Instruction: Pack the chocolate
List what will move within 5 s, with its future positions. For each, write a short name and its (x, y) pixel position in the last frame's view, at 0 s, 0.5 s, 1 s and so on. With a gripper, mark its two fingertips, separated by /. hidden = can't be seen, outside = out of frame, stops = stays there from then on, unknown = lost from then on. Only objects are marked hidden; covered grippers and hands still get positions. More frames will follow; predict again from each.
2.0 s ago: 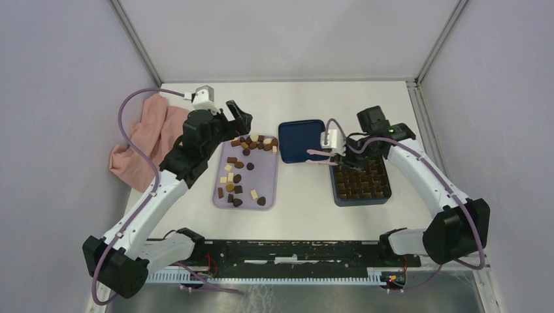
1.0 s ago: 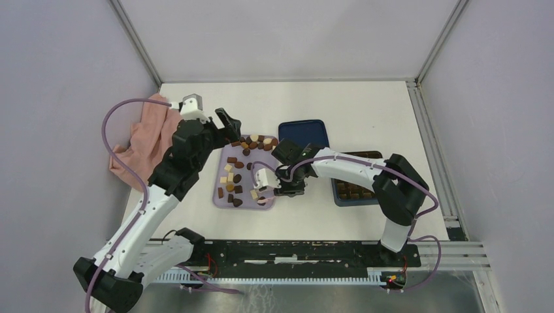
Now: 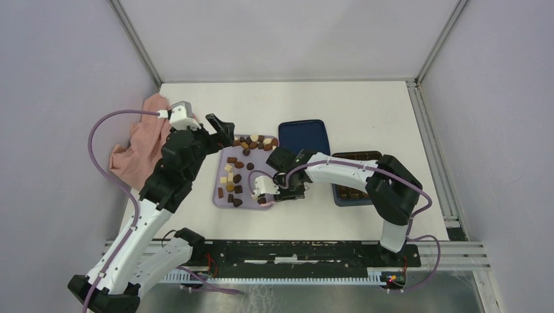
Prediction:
dark heart-shaped chocolate: (261, 201) (261, 200) (261, 199) (260, 199) (259, 198) (257, 192) (265, 171) (309, 152) (349, 153) (361, 157) (362, 159)
robot's left gripper: (208, 131)/(232, 123) (208, 131)/(231, 124) (207, 132)/(231, 124) (207, 133)/(230, 125) (206, 133)/(230, 126) (206, 134)/(230, 126) (208, 133)/(231, 126) (224, 132)/(247, 125) (238, 127)/(259, 121) stops
robot's right gripper: (293, 199)/(291, 191) (294, 200)/(292, 190) (291, 195)/(289, 188) (291, 194)/(289, 186) (292, 194)/(290, 187) (290, 191)/(289, 185) (297, 176)/(296, 169) (337, 166)/(339, 160) (377, 179)/(381, 173) (387, 182)/(391, 177) (388, 185)/(393, 178)

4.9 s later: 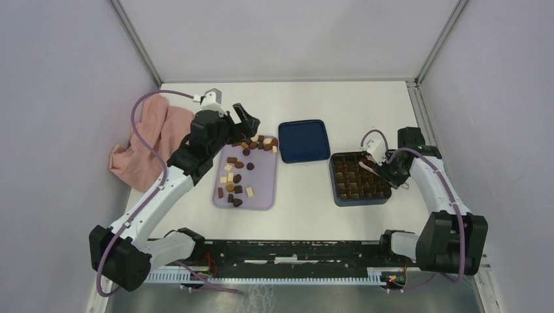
robot's left gripper: (236, 126)/(258, 120) (236, 126)/(257, 120) (226, 127)/(249, 121) (211, 128)/(235, 120) (207, 131)/(231, 123) (201, 132)/(225, 123) stops
robot's right gripper: (388, 184)/(393, 178) (386, 178)/(391, 172) (347, 164)/(349, 156) (302, 192)/(300, 185) (285, 188)/(283, 180) (283, 188)/(281, 179) (284, 190)/(281, 182) (283, 189)/(280, 181) (283, 189)/(281, 181) (283, 188)/(281, 182) (283, 184)/(281, 177)

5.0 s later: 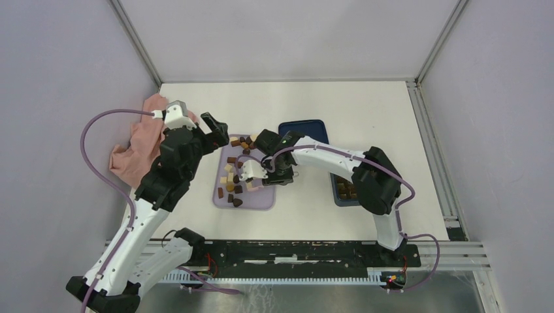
white rectangular chocolate: (249, 185) (266, 158) (327, 145) (352, 148) (363, 155) (372, 160) (372, 160) (372, 160) hidden hidden (372, 160)
robot's left gripper: (200, 133)/(224, 124) (207, 129)/(231, 121) (230, 124)/(253, 118) (241, 114)/(263, 109) (238, 118)/(260, 113) (235, 117)/(258, 113) (232, 115)/(254, 110) (218, 122)/(240, 113) (204, 153)/(227, 142) (202, 150)/(226, 140) (191, 148)/(216, 137)
robot's right gripper: (283, 183)/(282, 177) (297, 165)/(297, 158) (357, 163)/(360, 157) (395, 175)/(400, 170) (400, 182)/(405, 177) (399, 184)/(405, 177) (391, 168)/(396, 161) (329, 172)/(330, 164) (283, 187)/(281, 179) (270, 186)/(268, 178) (271, 187)/(269, 179)

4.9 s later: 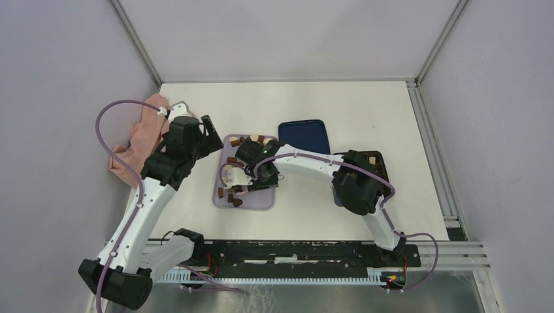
dark square chocolate: (238, 189) (238, 189) (240, 187) (246, 179) (268, 163) (314, 156) (343, 165) stops
robot's left gripper: (193, 148)/(217, 137) (188, 149)/(213, 137) (187, 149)/(212, 138) (190, 142)/(213, 131) (204, 131)/(225, 123) (228, 129)/(245, 122) (237, 126)/(254, 119) (233, 125)/(250, 118) (233, 125)/(250, 118) (254, 128)/(266, 119) (271, 120)/(284, 105)
robot's right gripper: (270, 186)/(268, 178) (272, 187)/(270, 180) (272, 187)/(271, 181) (275, 181)/(274, 175) (299, 172)/(299, 165) (357, 171)/(359, 165) (375, 181)/(377, 175) (375, 184)/(377, 178) (374, 183)/(375, 176) (328, 151)/(330, 146) (296, 144)/(298, 139)

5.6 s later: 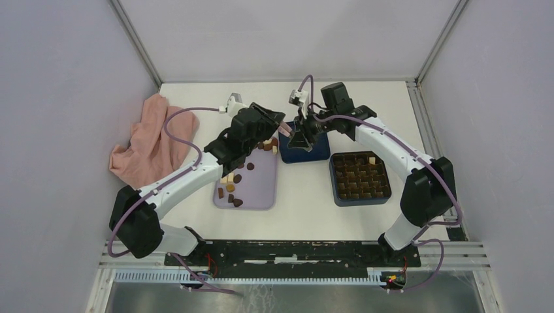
robot's left gripper: (279, 120)/(283, 114) (276, 122)/(279, 115) (275, 122)/(277, 114) (261, 132)/(272, 114) (215, 123)/(238, 110) (201, 137)/(222, 124) (197, 148)/(219, 135) (190, 150)/(212, 136) (187, 152)/(210, 138) stops
robot's right gripper: (288, 145)/(289, 140) (282, 148)/(284, 141) (281, 144)/(282, 141) (280, 143)/(281, 140) (291, 153)/(292, 148) (278, 184)/(277, 177) (273, 197)/(271, 190) (269, 197)/(267, 190) stops

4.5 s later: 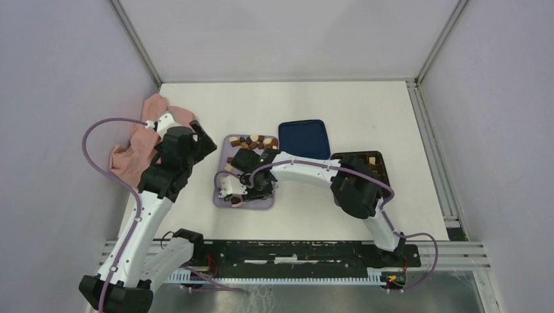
dark rounded chocolate: (235, 201) (235, 200) (242, 191) (249, 182) (258, 171) (293, 154) (334, 150) (350, 160) (352, 166) stops
robot's left gripper: (187, 153)/(209, 139) (187, 155)/(209, 141) (187, 155)/(210, 141) (192, 157)/(214, 143) (198, 155)/(218, 141) (218, 143)/(237, 131) (236, 139)/(253, 129) (244, 127)/(261, 120) (243, 127)/(260, 120) (239, 124)/(256, 118) (225, 126)/(244, 116)
robot's right gripper: (263, 198)/(261, 191) (264, 198)/(263, 191) (270, 190)/(269, 184) (280, 183)/(279, 178) (283, 177)/(283, 171) (321, 165)/(322, 159) (365, 171)/(368, 166) (379, 184)/(383, 179) (381, 191)/(383, 186) (377, 187)/(380, 182) (343, 174)/(345, 168)

